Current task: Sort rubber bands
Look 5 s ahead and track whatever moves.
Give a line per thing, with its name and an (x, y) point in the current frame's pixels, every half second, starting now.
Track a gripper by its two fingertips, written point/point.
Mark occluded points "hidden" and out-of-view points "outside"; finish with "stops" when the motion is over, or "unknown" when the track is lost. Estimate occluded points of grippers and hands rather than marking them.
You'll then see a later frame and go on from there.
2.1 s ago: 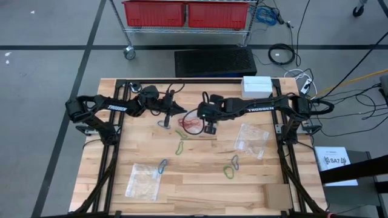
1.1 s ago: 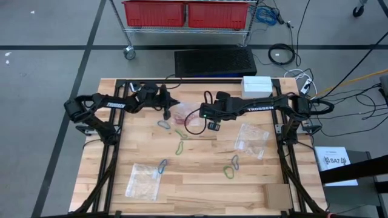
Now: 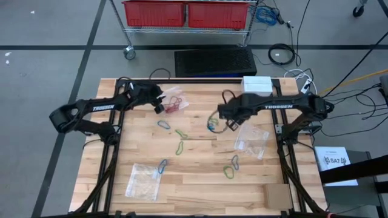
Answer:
clear zip bag: (252, 141) (250, 141) (239, 138) hidden hidden hidden hidden hidden hidden hidden hidden
robot's left gripper: (162, 92)/(165, 97) (167, 95)/(169, 99) (168, 95)/(169, 100) (168, 95)/(169, 100) (168, 96)/(169, 101) (177, 113)/(176, 117) (188, 129)/(187, 134) (192, 133)/(191, 138) stops
robot's right gripper: (242, 118)/(246, 114) (244, 134)/(244, 134) (228, 133)/(228, 133) (217, 141)/(221, 137) (221, 136)/(221, 135) (211, 139)/(211, 139) stops

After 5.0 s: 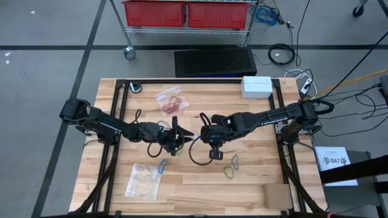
clear zip bag: hidden hidden (203, 130) (204, 130) (204, 130) (205, 130) (206, 132) (202, 139) (198, 147) stops
robot's left gripper: (194, 134)/(193, 139) (193, 137)/(193, 137) (192, 125)/(192, 125) (192, 126)/(192, 126) (192, 124)/(192, 124) (192, 124)/(192, 124) (189, 121)/(189, 121) (188, 120)/(188, 120) (185, 121)/(185, 121) (185, 129)/(185, 129) (182, 139)/(182, 139)
robot's right gripper: (209, 140)/(209, 140) (209, 141)/(209, 141) (205, 137)/(206, 131) (196, 126)/(197, 120) (195, 126)/(195, 123) (200, 125)/(200, 125) (216, 131)/(216, 131) (213, 137)/(214, 133) (203, 147)/(204, 141) (200, 161)/(201, 155) (197, 160)/(198, 155)

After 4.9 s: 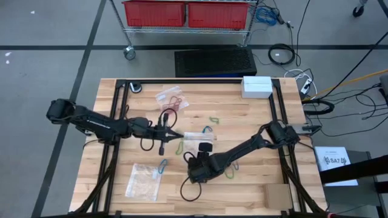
clear zip bag: (198, 147) (198, 153) (198, 159) hidden hidden hidden hidden (195, 134) (195, 136) stops
robot's left gripper: (183, 137)/(183, 137) (179, 142)/(179, 142) (173, 147)/(172, 150) (178, 144)/(175, 154) (182, 144)/(179, 153) (183, 140)/(183, 140) (183, 129)/(183, 129) (182, 132)/(182, 132) (182, 135)/(182, 135) (181, 134)/(181, 135) (181, 135)/(180, 144)
robot's right gripper: (197, 161)/(198, 156) (194, 158)/(194, 158) (197, 155)/(197, 155) (197, 153)/(197, 153) (194, 147)/(194, 147) (192, 130)/(192, 130) (200, 121)/(201, 120) (192, 140)/(192, 132) (191, 135)/(191, 130) (198, 137)/(198, 137) (199, 132)/(199, 132)

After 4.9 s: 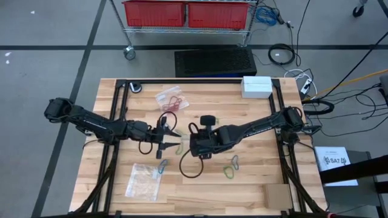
robot's right gripper: (199, 133)/(199, 133) (196, 133)/(196, 133) (195, 133)/(195, 133) (195, 137)/(196, 129) (193, 136)/(193, 135) (192, 136)/(192, 136) (191, 135)/(191, 135) (193, 135)/(193, 135) (188, 134)/(188, 133) (188, 135)/(189, 130) (184, 143)/(184, 143)

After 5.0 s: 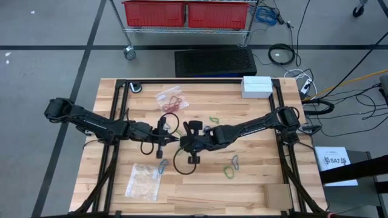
green rubber band: (214, 121) (214, 121) (214, 121) (214, 121) hidden hidden hidden hidden (212, 122) (207, 127) (199, 133)
robot's right gripper: (184, 143)/(184, 143) (183, 138)/(184, 133) (186, 141)/(186, 141) (181, 138)/(181, 138) (180, 144)/(183, 134) (184, 149)/(186, 138) (208, 128)/(212, 119) (214, 121)/(218, 113) (215, 122)/(215, 121) (206, 126)/(206, 126) (189, 136)/(189, 136)

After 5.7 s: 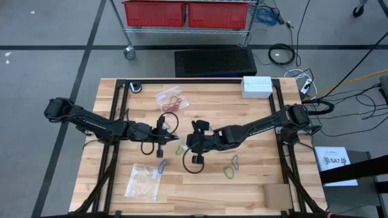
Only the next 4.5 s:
clear zip bag: (193, 144) (195, 143) (194, 142) (194, 141) (194, 140) (193, 137) (193, 135) stops
green rubber band: (188, 142) (191, 139) (191, 139) (190, 138) (190, 137) (189, 134) stops
green rubber band: (229, 173) (229, 173) hidden hidden hidden (196, 130) (193, 125) (193, 124) (190, 128) (189, 131)
robot's left gripper: (179, 138)/(179, 138) (180, 136)/(180, 136) (179, 136)/(179, 136) (179, 136)/(179, 136) (179, 135)/(179, 135) (179, 132)/(179, 132) stops
robot's right gripper: (188, 144)/(189, 138) (208, 151)/(210, 141) (224, 165)/(227, 157) (226, 168)/(227, 164) (208, 151)/(208, 150) (197, 124)/(197, 124) (194, 119)/(194, 119) (194, 118)/(194, 118) (190, 125)/(190, 125) (187, 128)/(187, 128)

